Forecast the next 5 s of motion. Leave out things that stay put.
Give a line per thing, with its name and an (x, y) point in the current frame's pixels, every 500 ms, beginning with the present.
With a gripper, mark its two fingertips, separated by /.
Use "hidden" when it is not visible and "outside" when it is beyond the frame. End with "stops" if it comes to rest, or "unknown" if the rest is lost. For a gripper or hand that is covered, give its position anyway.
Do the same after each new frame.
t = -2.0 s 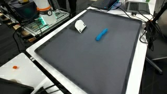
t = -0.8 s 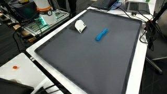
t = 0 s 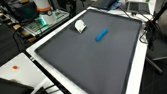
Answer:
white dough scraper: (80, 26) (80, 26) (80, 26) (80, 26) (80, 26) (81, 26) (82, 25) (84, 20) (89, 14) (96, 9) (99, 9)
gripper: (73, 9)/(83, 7) (74, 15)/(83, 14) (74, 18)/(83, 18) (76, 21)/(85, 21) (78, 23)/(84, 23) (82, 24)/(83, 24) (82, 24)/(83, 24) (85, 20)/(86, 20) (89, 13)/(89, 13) (94, 8)/(95, 8) (97, 8)/(98, 8)

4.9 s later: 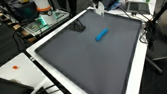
white dough scraper: (99, 9) (99, 9) (101, 8) (105, 12) (107, 18) (108, 24) (108, 25) (108, 26) (109, 27) (108, 28) (108, 28)
gripper: (97, 8)/(97, 8) (97, 8)/(97, 8) (98, 8)/(99, 8) (103, 11)/(103, 11) (104, 19)/(104, 19) (105, 23)/(105, 23) (106, 25)/(106, 24) (106, 25)/(106, 25) (106, 26)/(106, 26) (106, 27)/(106, 27) (105, 27)/(105, 27)

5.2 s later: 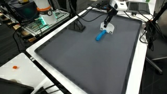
white dough scraper: (107, 28) (106, 28) (104, 27) (107, 23) (107, 23) (105, 25) (105, 27) (105, 28) (104, 29) (104, 29) (103, 29)
gripper: (105, 27)/(105, 27) (104, 27)/(104, 27) (102, 26)/(102, 26) (105, 23)/(105, 22) (104, 22)/(105, 22) (103, 24)/(103, 24) (103, 26)/(103, 26) (102, 27)/(103, 27) (102, 28)/(102, 28) (101, 29)/(101, 28) (101, 29)/(101, 28)

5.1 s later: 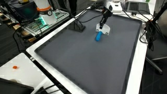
white dough scraper: (103, 29) (102, 29) (102, 27) (103, 25) (103, 27) (102, 28) (102, 29) (103, 30) (102, 30) (101, 30) (100, 30)
gripper: (101, 29)/(101, 28) (99, 28)/(99, 28) (99, 27)/(99, 26) (101, 25)/(101, 24) (100, 26)/(100, 26) (100, 27)/(100, 27) (100, 28)/(100, 28) (100, 29)/(100, 29) (100, 30)/(100, 29) (99, 30)/(99, 30) (98, 30)/(98, 30)

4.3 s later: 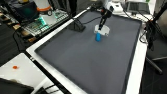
white dough scraper: (102, 30) (101, 30) (100, 30) (99, 29) (99, 27) (101, 26) (102, 28) (103, 30) (104, 32) (103, 33) (103, 33)
gripper: (99, 30)/(100, 30) (99, 30)/(99, 30) (97, 30)/(98, 30) (96, 28)/(96, 28) (96, 26)/(96, 26) (98, 26)/(98, 25) (100, 28)/(100, 27) (101, 30)/(101, 30) (101, 32)/(101, 31) (101, 33)/(101, 33) (100, 34)/(100, 33)

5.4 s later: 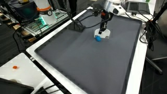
white dough scraper: (102, 33) (100, 35) (98, 35) (97, 30) (95, 24) (90, 20) (85, 17) (84, 18) (83, 21) (82, 23) (82, 24)
gripper: (100, 34)/(100, 34) (97, 35)/(97, 35) (96, 35)/(96, 35) (95, 31)/(95, 31) (92, 23)/(92, 23) (88, 18)/(88, 18) (84, 15)/(85, 15) (83, 16)/(84, 16) (82, 20)/(82, 20) (83, 21)/(83, 21) (83, 22)/(83, 22)

